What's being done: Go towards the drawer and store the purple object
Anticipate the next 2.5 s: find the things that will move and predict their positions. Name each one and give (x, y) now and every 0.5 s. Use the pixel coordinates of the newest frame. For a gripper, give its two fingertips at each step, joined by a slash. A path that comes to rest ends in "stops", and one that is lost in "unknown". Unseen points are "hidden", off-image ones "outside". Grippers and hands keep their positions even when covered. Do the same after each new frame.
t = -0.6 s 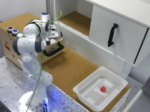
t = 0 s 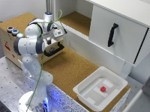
gripper: (51, 39)/(48, 40) (49, 39)/(47, 41) (48, 39)/(46, 40) (49, 37)/(43, 40) (49, 34)/(42, 37) (49, 35)/(42, 37)

